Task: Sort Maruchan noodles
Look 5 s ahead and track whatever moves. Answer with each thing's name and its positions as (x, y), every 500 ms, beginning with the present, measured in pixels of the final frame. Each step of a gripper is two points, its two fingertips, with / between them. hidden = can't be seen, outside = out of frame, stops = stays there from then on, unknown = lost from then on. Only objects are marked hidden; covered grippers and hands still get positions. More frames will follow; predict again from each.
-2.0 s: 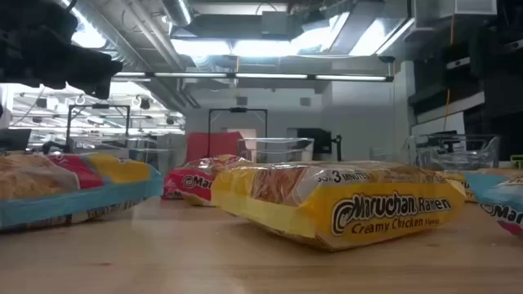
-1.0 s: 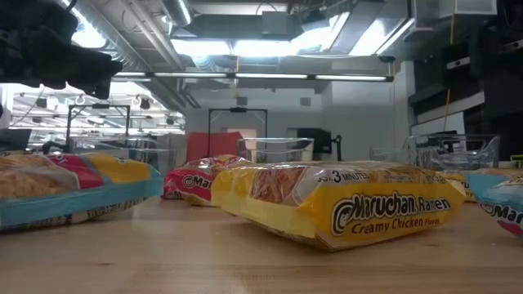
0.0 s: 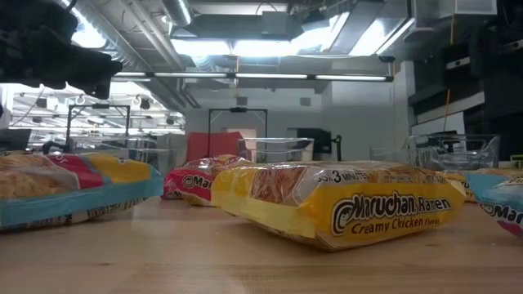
robot's left gripper: (118, 66)/(108, 61) (118, 66)/(108, 61) (118, 66)/(109, 61) (128, 57)/(121, 56) (129, 23)/(122, 13) (133, 27)/(131, 18) (121, 70)/(120, 62) (75, 126)/(73, 122) (48, 152)/(45, 151) (36, 166)/(35, 165) (109, 75)/(109, 75)
robot's right gripper: (521, 15)/(477, 33) (457, 44)/(433, 58) (424, 60)/(411, 73) (419, 62)/(408, 77) (416, 62)/(407, 78) stops

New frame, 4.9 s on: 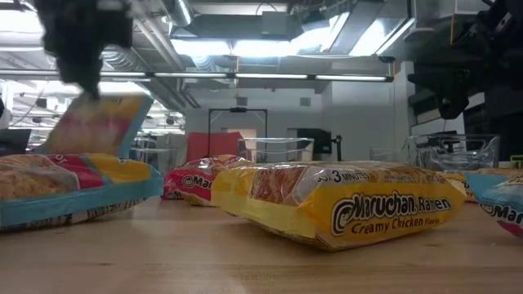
blue and yellow ramen packet: (95, 131) (108, 107) (120, 93) (130, 121) (143, 141) (148, 160) (149, 165) stops
blue and yellow ramen packet: (65, 189) (65, 189) (65, 189) (65, 189) (65, 189) (65, 189) (65, 189) (65, 189) (65, 189) (66, 186) (69, 169)
robot's left gripper: (98, 95)/(98, 95) (121, 55)/(121, 55) (130, 72)/(130, 72) (142, 106)/(142, 106) (151, 125)/(151, 125) (151, 127)/(151, 128) (156, 113)/(158, 113) (109, 62)/(110, 58) (80, 89)/(83, 84) (88, 151)/(92, 147) (79, 190)/(83, 188)
robot's right gripper: (413, 64)/(405, 80) (413, 64)/(405, 79) (413, 64)/(405, 79) (413, 64)/(405, 79) (413, 64)/(405, 79) (413, 64)/(405, 79) (413, 64)/(405, 79) (413, 64)/(405, 79) (417, 62)/(408, 78) (433, 54)/(418, 72) (442, 49)/(424, 68)

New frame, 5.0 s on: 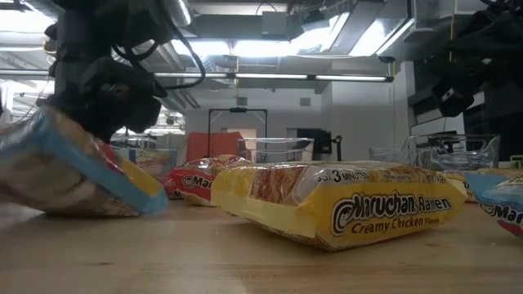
blue and yellow ramen packet: (69, 169) (62, 189) (62, 189) (58, 183) (54, 176) (51, 170) (116, 123) (149, 87) (142, 76) (127, 97) (142, 123)
robot's left gripper: (79, 190)/(83, 188) (105, 150)/(111, 144) (62, 161)/(76, 153) (70, 177)/(84, 168) (62, 200)/(77, 189) (66, 199)/(66, 199) (145, 93)/(145, 93) (144, 35)/(144, 35) (145, 45)/(145, 45) (132, 62)/(132, 62) (150, 99)/(150, 99)

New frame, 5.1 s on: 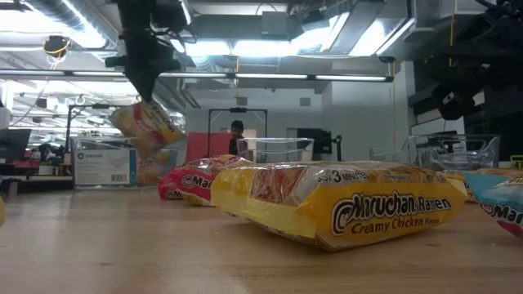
blue and yellow ramen packet: (147, 129) (141, 131) (139, 142) (136, 153) (131, 162) stops
blue and yellow ramen packet: (0, 206) (0, 206) (0, 206) (0, 206) (0, 206) (0, 206) (0, 206) (0, 206) (0, 206) (9, 197) (18, 190)
robot's left gripper: (148, 101)/(148, 101) (144, 103)/(144, 103) (147, 120)/(148, 120) (140, 120)/(145, 122) (140, 116)/(145, 116) (86, 48)/(94, 41) outside outside outside outside (40, 177)/(40, 183)

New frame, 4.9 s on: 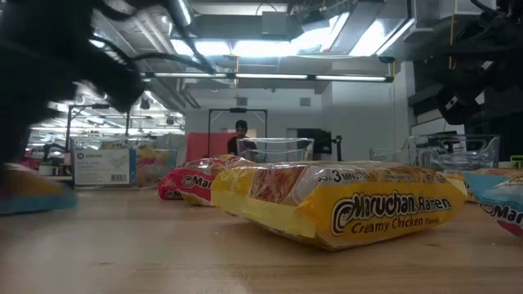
blue and yellow ramen packet: (16, 190) (27, 188) (33, 186) (35, 184) (62, 181) (81, 183) (83, 184) (83, 182) (79, 181) (97, 142) (142, 92)
robot's left gripper: outside (116, 141)/(122, 141) outside outside (28, 177)/(35, 182) (82, 158)/(91, 160) (23, 133)/(30, 137) (36, 178)/(43, 182) (47, 195)/(50, 196) (82, 109)/(82, 109) (140, 56)/(140, 56)

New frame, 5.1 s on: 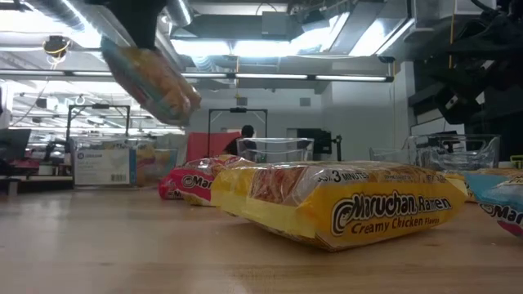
blue and yellow ramen packet: (152, 82) (161, 89) (135, 99) (121, 109) (123, 118) (126, 130) (133, 149) (121, 160) stops
robot's left gripper: (147, 57)/(147, 57) (154, 61)/(154, 61) (136, 54)/(136, 54) (107, 93)/(107, 93) (119, 95)/(119, 95) (127, 102)/(127, 102) (127, 119)/(128, 119) (112, 112)/(115, 115) (165, 88)/(170, 85) (181, 22)/(185, 13) (203, 20)/(207, 12)
robot's right gripper: (441, 54)/(425, 75) (441, 53)/(426, 75) (441, 53)/(426, 75) (441, 53)/(426, 75) (441, 54)/(425, 75) (441, 54)/(425, 75) (441, 54)/(425, 75) (441, 54)/(425, 75) (441, 54)/(425, 75) (452, 3)/(432, 29) outside

